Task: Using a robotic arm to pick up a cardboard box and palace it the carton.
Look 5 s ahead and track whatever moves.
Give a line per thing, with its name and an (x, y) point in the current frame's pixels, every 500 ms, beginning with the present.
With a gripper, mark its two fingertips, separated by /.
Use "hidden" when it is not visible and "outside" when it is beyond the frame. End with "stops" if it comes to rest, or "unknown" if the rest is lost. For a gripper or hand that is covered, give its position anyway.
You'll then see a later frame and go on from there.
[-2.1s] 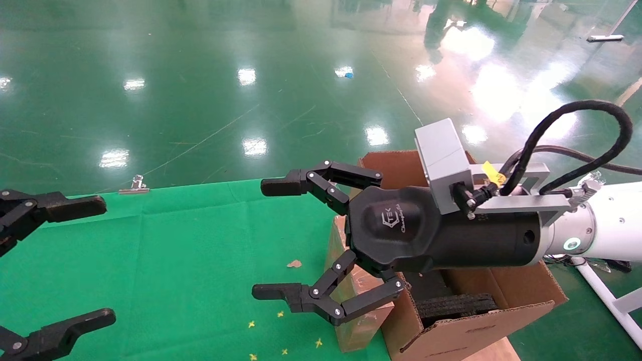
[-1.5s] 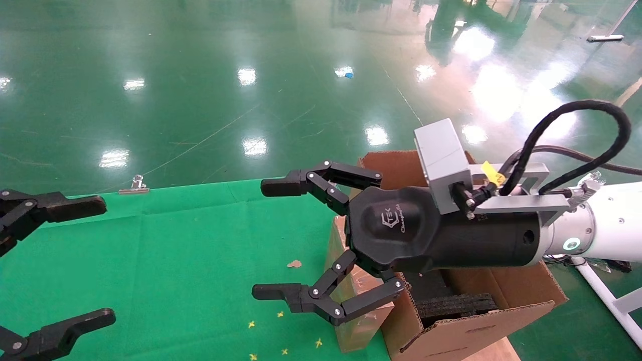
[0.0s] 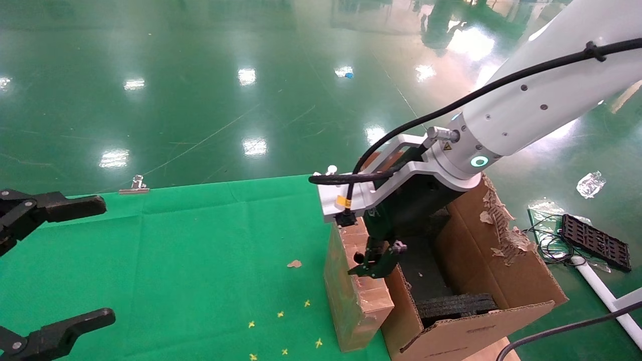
small taped cardboard box: (356, 283) (356, 283) (356, 283) (357, 283) (358, 283) (362, 282) (365, 282) (398, 223) (437, 150) (468, 164) (488, 226)
robot's right gripper: (340, 274)/(327, 225) (361, 280)/(348, 233) (359, 268)/(366, 227) (339, 261)/(363, 235) (337, 272)/(364, 247) (345, 286)/(368, 260) (349, 284)/(365, 266) (330, 191)/(337, 184) (411, 104)/(418, 100) (463, 172)/(470, 170) (482, 216)/(489, 214)

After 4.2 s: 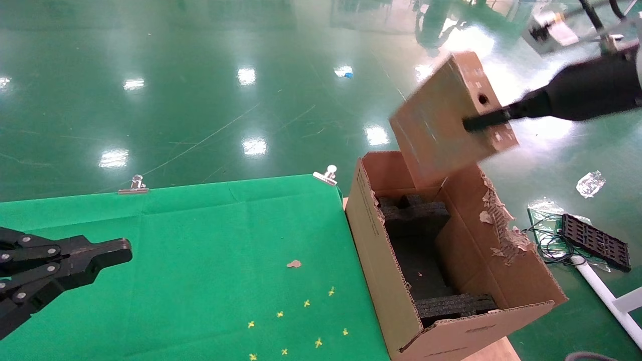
small taped cardboard box: (452, 120) (478, 193) (487, 234) (475, 247) (466, 251) (464, 248) (451, 261) (445, 267) stops
robot's right gripper: (441, 127)/(448, 124) (472, 195)/(479, 193) (482, 224)/(489, 222) (469, 245)/(475, 243) (456, 247)/(462, 246) (456, 244)/(464, 242) (454, 247)/(470, 241) (443, 206)/(467, 195) (440, 133)/(468, 118) (400, 133)/(425, 116) (335, 161)/(355, 137)

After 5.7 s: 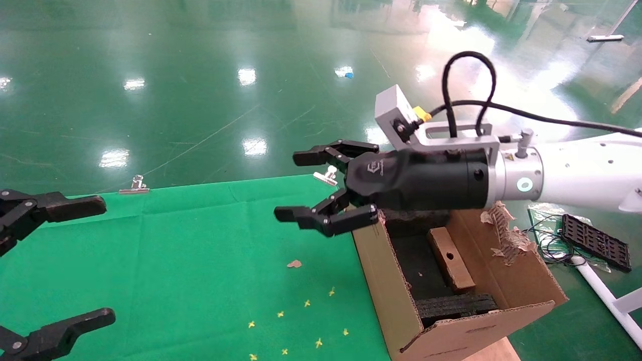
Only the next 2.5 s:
robot's right gripper: (272, 205)/(287, 161) (249, 262)/(258, 186) (244, 295)/(251, 201) (245, 286)/(252, 197) stops

